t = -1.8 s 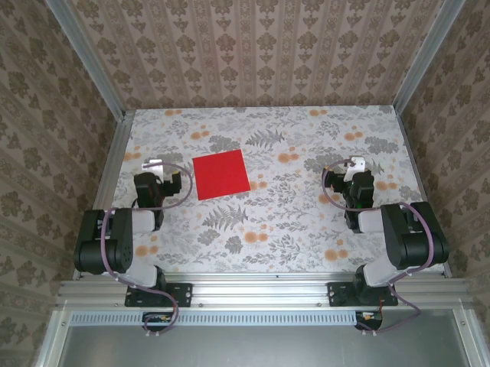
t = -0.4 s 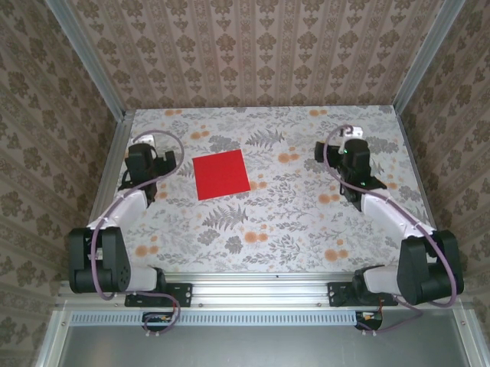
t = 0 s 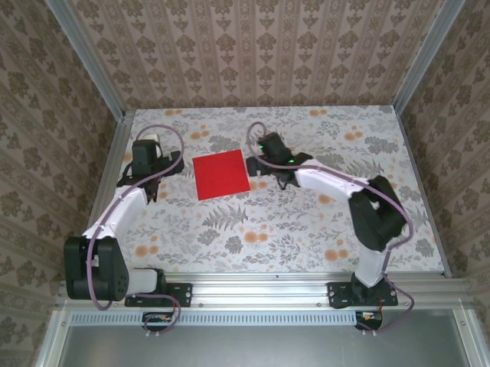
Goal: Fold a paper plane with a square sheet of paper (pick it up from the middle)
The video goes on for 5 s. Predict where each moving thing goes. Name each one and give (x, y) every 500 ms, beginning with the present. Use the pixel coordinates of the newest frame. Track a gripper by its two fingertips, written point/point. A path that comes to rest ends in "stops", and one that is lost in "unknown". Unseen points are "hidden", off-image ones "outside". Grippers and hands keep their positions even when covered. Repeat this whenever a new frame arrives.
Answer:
red paper sheet: (221, 174) (221, 174) (237, 176) (279, 185) (279, 185) (279, 185) (279, 185) (279, 186) (273, 188) (266, 190) (266, 192)
robot's left gripper: (148, 163)/(175, 157) (147, 166)/(174, 158) (152, 170)/(178, 161) (159, 174)/(184, 165) (165, 173)/(188, 163) (167, 174)/(190, 164) (167, 174)/(190, 164) (169, 175)/(192, 165) (180, 180)/(202, 170) (208, 185)/(225, 179) (225, 187)/(240, 182)
robot's right gripper: (253, 164)/(279, 159) (231, 180)/(254, 171) (253, 186)/(277, 177) (295, 198)/(321, 191) (266, 180)/(291, 179) (265, 185)/(290, 184) (266, 185)/(287, 185) (270, 185)/(286, 184) (259, 184)/(265, 186) (260, 179)/(264, 182) (268, 190)/(274, 192)

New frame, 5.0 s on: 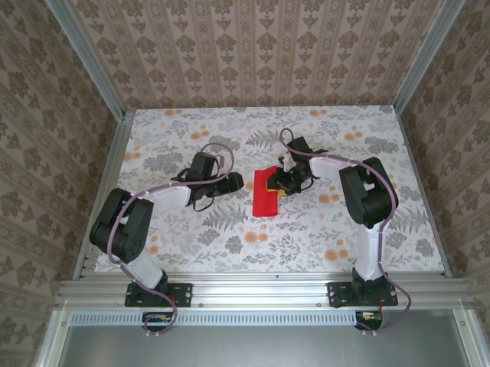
robot's left gripper: (225, 187)/(240, 182) (240, 188)/(248, 186) (243, 191)/(251, 189) (244, 192)/(251, 190) (244, 192)/(251, 190) (247, 192)/(253, 190) (256, 187)/(259, 186) (257, 192)/(257, 192) stops
robot's right gripper: (268, 190)/(274, 192) (269, 189)/(275, 192) (269, 190)/(276, 193) (269, 190)/(276, 193) (268, 190)/(276, 193) (268, 190)/(276, 194) (268, 191)/(276, 194) (268, 191)/(276, 194) (268, 190)/(276, 193) (276, 182)/(285, 185) (266, 192)/(270, 193)

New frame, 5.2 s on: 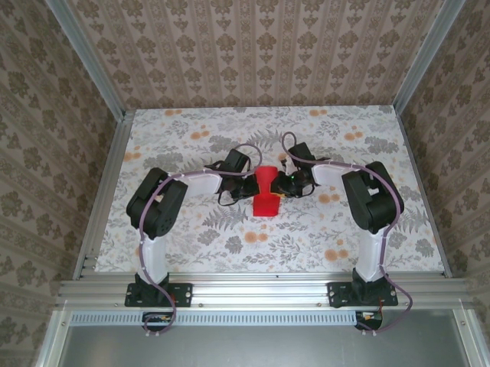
robot's right gripper: (272, 192)/(275, 193) (270, 192)/(273, 194) (271, 201)/(275, 203) (270, 212)/(274, 214) (271, 214)/(275, 216) (270, 187)/(273, 189) (273, 179)/(277, 182) (272, 172)/(276, 174) (276, 167)/(279, 170) (272, 175)/(275, 177) (280, 171)/(284, 173)

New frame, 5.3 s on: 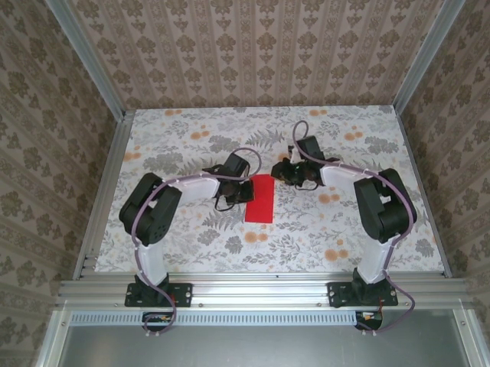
red paper sheet: (260, 199) (256, 201) (254, 205) stops
robot's left gripper: (250, 198)/(250, 198) (245, 202)/(245, 202) (253, 187)/(253, 187) (258, 185)/(259, 185) stops
robot's right gripper: (271, 175)/(274, 177) (262, 199)/(264, 200) (262, 201)/(263, 201) (262, 204)/(262, 204) (262, 204)/(262, 204) (262, 204)/(263, 204) (263, 198)/(263, 198) (263, 194)/(263, 194) (264, 210)/(264, 210) (266, 222)/(266, 222) (269, 227)/(271, 228)

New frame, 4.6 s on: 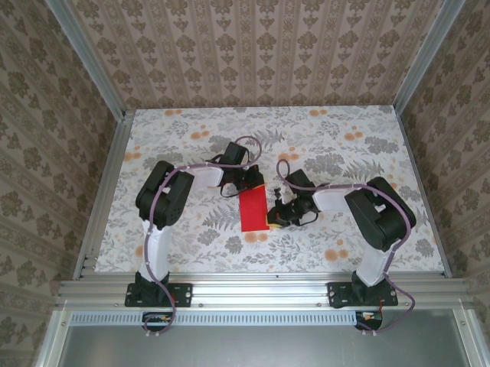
robot's left gripper: (262, 184)/(262, 184) (260, 183)/(263, 182) (224, 173)/(233, 168) (217, 205)/(227, 198) (234, 219)/(244, 212) (236, 221)/(248, 214) (239, 218)/(248, 212) (244, 213)/(252, 207) (247, 212)/(253, 207) (248, 212)/(253, 207) (253, 204)/(259, 200)
robot's right gripper: (267, 225)/(267, 225) (268, 216)/(271, 217) (256, 199)/(262, 199) (253, 196)/(260, 196) (255, 191)/(263, 193) stops

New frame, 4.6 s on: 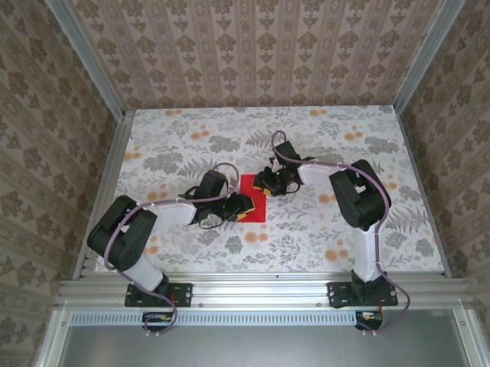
robot's right gripper: (255, 188)/(262, 192) (255, 188)/(262, 192) (255, 187)/(262, 192) (260, 189)/(266, 193) (262, 196)/(269, 198) (259, 201)/(266, 203) (259, 207)/(261, 208) (261, 208)/(261, 208) (266, 206)/(266, 206) (263, 199)/(264, 200) (264, 203)/(265, 203)

